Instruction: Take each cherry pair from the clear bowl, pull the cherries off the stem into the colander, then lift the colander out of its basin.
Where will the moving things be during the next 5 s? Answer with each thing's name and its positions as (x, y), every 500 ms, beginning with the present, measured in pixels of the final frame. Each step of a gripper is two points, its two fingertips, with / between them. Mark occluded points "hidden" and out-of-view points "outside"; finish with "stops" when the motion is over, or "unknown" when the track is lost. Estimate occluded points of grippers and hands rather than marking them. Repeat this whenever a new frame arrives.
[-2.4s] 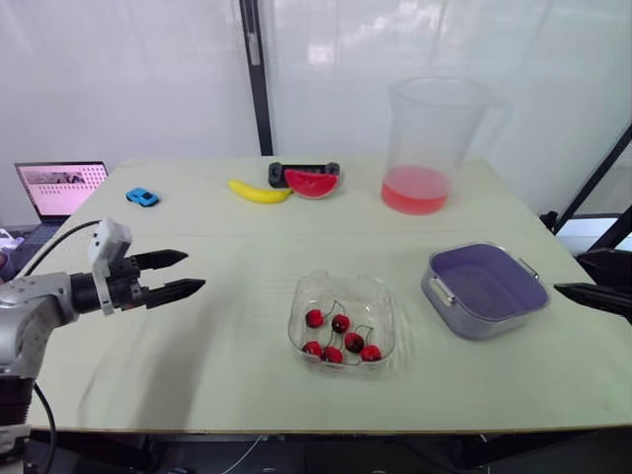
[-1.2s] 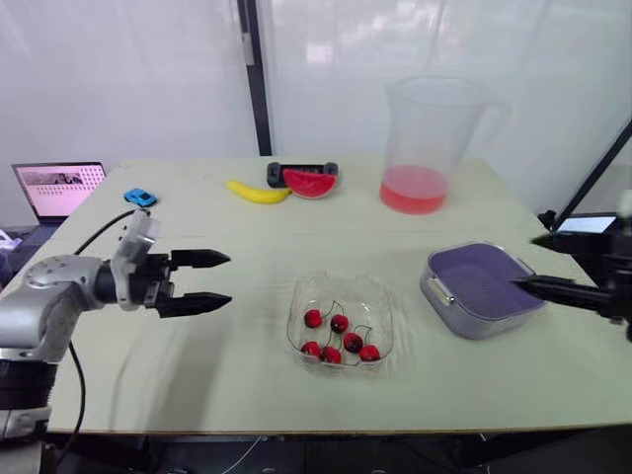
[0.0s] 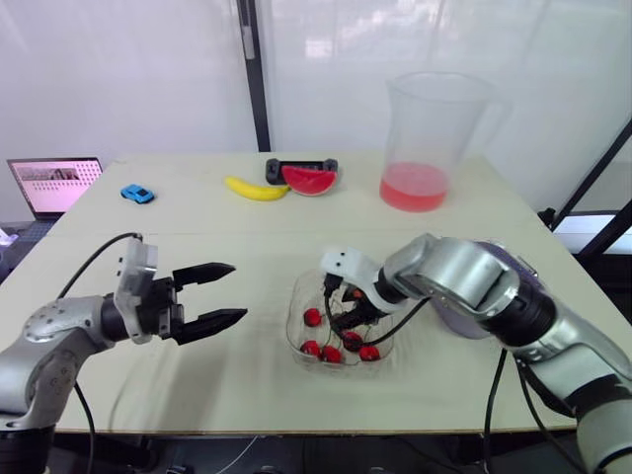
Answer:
red cherry: (340, 323) (340, 320) (339, 281) (339, 234) (332, 217) (322, 219) (319, 220) (321, 219) (324, 220) (327, 229) (331, 238)
red cherry: (314, 318) (312, 320) (308, 284) (305, 238) (300, 225) (295, 232) (293, 234) (293, 232) (294, 233) (296, 241) (299, 249)
green forked cherry stem: (335, 308) (332, 307) (329, 268) (326, 220) (320, 202) (311, 205) (309, 206) (309, 205) (311, 206) (314, 214) (318, 222)
left gripper: (236, 268)/(248, 311) (238, 268)/(250, 311) (247, 243)/(260, 277) (258, 212)/(272, 234) (280, 194)/(293, 209) (308, 184)/(318, 196) (319, 180)/(326, 188) (319, 179)/(324, 185) (320, 180)/(323, 183) (325, 188)/(328, 191) (331, 197)/(333, 200)
right gripper: (342, 298)/(333, 324) (343, 306)/(336, 324) (342, 271)/(337, 288) (340, 226)/(337, 243) (334, 209)/(331, 227) (324, 211)/(321, 230) (331, 205)/(321, 230) (350, 193)/(329, 227) (362, 186)/(333, 227) (351, 204)/(327, 234) (340, 222)/(320, 242)

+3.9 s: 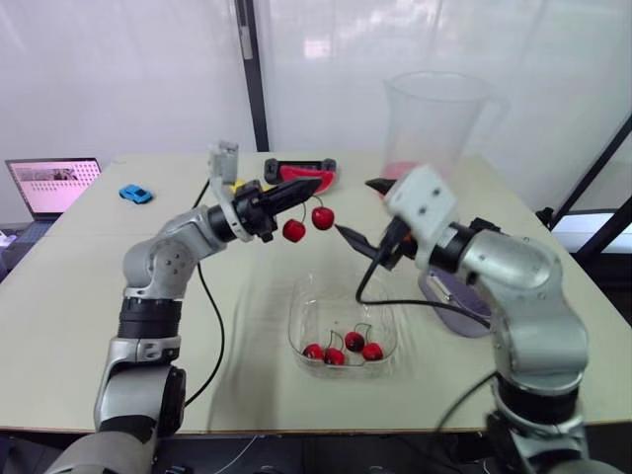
red cherry: (323, 218) (326, 227) (330, 237) (334, 247) (344, 264) (407, 266) (478, 267) (467, 292) hidden hidden hidden
red cherry: (293, 231) (296, 239) (298, 247) (300, 255) (297, 254) (291, 254) (285, 260) (289, 259) (299, 249) (307, 249) (309, 250)
green forked cherry stem: (310, 204) (314, 213) (317, 221) (321, 229) (322, 233) (316, 236) (309, 242) (313, 240) (322, 231) (330, 230) (332, 231)
left gripper: (319, 179)/(322, 182) (324, 187)/(327, 190) (330, 195)/(332, 198) (335, 203)/(337, 206) (339, 206)/(341, 209) (332, 205)/(334, 208) (324, 213)/(326, 215) (327, 211)/(329, 214) (336, 200)/(339, 203) (345, 199)/(348, 202) (347, 201)/(350, 204)
right gripper: (364, 183)/(335, 225) (353, 201)/(328, 233) (342, 219)/(321, 241) (333, 236)/(317, 250) (342, 253)/(328, 269) (405, 257)/(391, 272) (487, 248)/(472, 269) (455, 250)/(439, 280) (358, 235)/(341, 263) (302, 236)/(280, 258) (304, 239)/(286, 255)

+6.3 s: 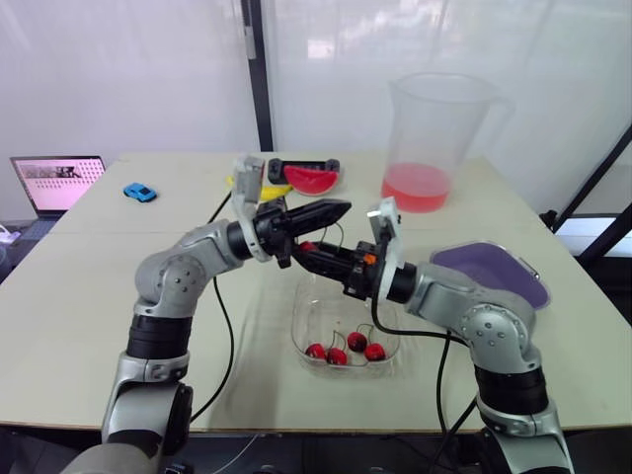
red cherry: (307, 251) (373, 247) (438, 243) (478, 277) (473, 293) (479, 293) (481, 294) (483, 294) (481, 291) (478, 288) hidden
green forked cherry stem: (333, 233) (320, 237) (306, 240) (298, 251) (290, 254) (239, 276) (203, 328) (196, 340) stops
left gripper: (349, 202)/(352, 205) (336, 206)/(339, 209) (323, 209)/(326, 212) (315, 221)/(317, 224) (307, 224)/(309, 227) (252, 246)/(255, 249) (207, 297)/(211, 299) (173, 268)/(195, 272) (210, 260)/(223, 285) (252, 271)/(253, 317) (244, 287)/(252, 331)
right gripper: (304, 242)/(291, 251) (371, 237)/(357, 250) (437, 233)/(423, 248) (477, 265)/(466, 281) (477, 194)/(459, 226) (361, 227)/(372, 269) (354, 225)/(358, 265) (359, 226)/(362, 267) (360, 245)/(360, 290) (355, 276)/(355, 321) (343, 323)/(345, 351)

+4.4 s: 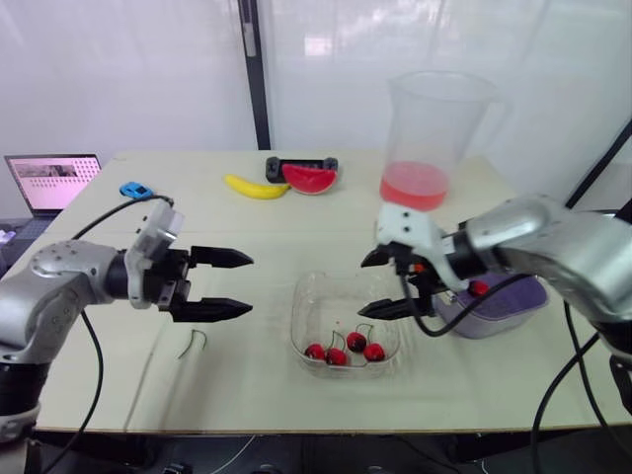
red cherry: (336, 356) (336, 356) (335, 350) (332, 335) (332, 334) (333, 335) (333, 325) (330, 280) (312, 225) (312, 209) (309, 210)
red cherry: (315, 353) (315, 353) (315, 350) (314, 343) (314, 342) (314, 342) (317, 335) (316, 293) (290, 228) (291, 214) (286, 217)
green forked cherry stem: (336, 340) (336, 340) (332, 335) (324, 322) (322, 322) (322, 322) (322, 312) (318, 267) (305, 205) (307, 190) (303, 192)
left gripper: (254, 262)/(253, 307) (246, 288)/(252, 333) (241, 287)/(252, 329) (242, 291)/(253, 332) (245, 289)/(256, 331) (244, 287)/(255, 327) (244, 277)/(256, 314) (242, 253)/(255, 276) (261, 198)/(269, 207) (293, 180)/(304, 193) (307, 167)/(320, 180)
right gripper: (360, 265)/(357, 313) (344, 315)/(346, 346) (340, 335)/(340, 356) (336, 327)/(333, 342) (336, 328)/(333, 351) (335, 328)/(332, 346) (335, 317)/(332, 333) (330, 270)/(327, 287) (315, 217)/(308, 234) (315, 203)/(310, 221) (312, 204)/(307, 221)

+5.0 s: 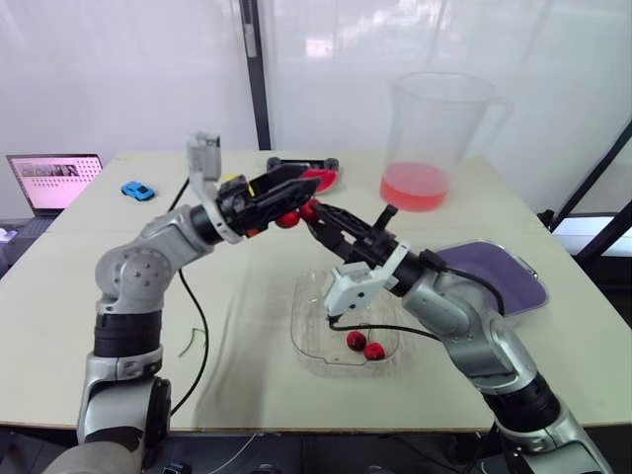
red cherry: (309, 210) (310, 214) (302, 225) (313, 237) (324, 250) (326, 253) (335, 285) (446, 259) (472, 270) (471, 284) hidden
red cherry: (286, 217) (286, 223) (276, 230) (286, 242) (295, 253) (298, 256) (296, 253) (288, 254) (291, 252) (297, 251) (301, 251)
green forked cherry stem: (303, 192) (304, 198) (297, 204) (309, 217) (320, 229) (324, 233) (318, 233) (308, 234) (310, 232) (315, 230) (319, 229)
left gripper: (307, 167)/(320, 180) (316, 173)/(319, 176) (308, 183)/(311, 186) (322, 195)/(325, 198) (336, 207)/(338, 210) (339, 212)/(341, 215) (336, 208)/(338, 211) (324, 209)/(326, 212) (326, 208)/(328, 211) (331, 205)/(333, 208) (335, 202)/(337, 205)
right gripper: (312, 204)/(307, 221) (313, 207)/(307, 225) (382, 184)/(345, 219) (362, 207)/(330, 237) (342, 231)/(315, 254) (329, 241)/(308, 257) (337, 275)/(319, 290) (447, 250)/(431, 263) (472, 230)/(457, 255) (447, 223)/(432, 255) (388, 231)/(371, 257)

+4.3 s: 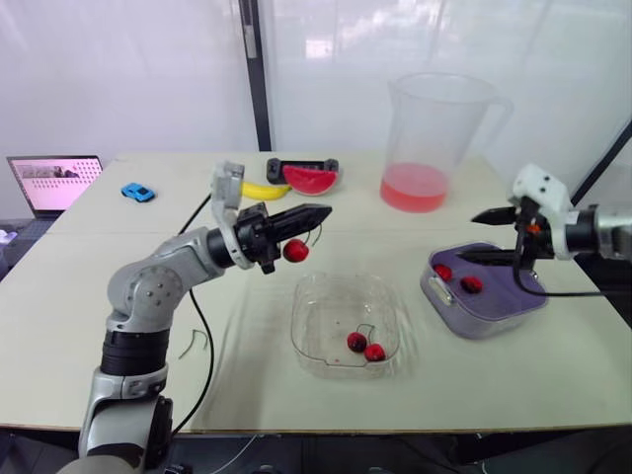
red cherry: (295, 251) (299, 251) (304, 252) (319, 252) (377, 251) (436, 251) (464, 270) (485, 294) (495, 304) stops
green forked cherry stem: (314, 231) (318, 229) (321, 228) (322, 227) (314, 231) (305, 235) (284, 245) (260, 257) (215, 305) (178, 347) (176, 346)
left gripper: (330, 206)/(332, 209) (333, 204)/(336, 207) (337, 201)/(340, 204) (338, 199)/(341, 202) (330, 203)/(332, 206) (322, 207)/(324, 210) (301, 218)/(303, 221) (276, 231)/(279, 234) (231, 282)/(234, 285) (181, 314)/(194, 321) (191, 284)/(210, 308)
right gripper: (470, 220)/(456, 255) (412, 228)/(395, 256) (353, 236)/(334, 258) (318, 242)/(297, 259) (377, 242)/(357, 259) (436, 242)/(417, 259) (439, 233)/(429, 258) (429, 223)/(429, 257) (402, 240)/(412, 282) (386, 257)/(399, 302) (398, 242)/(400, 285)

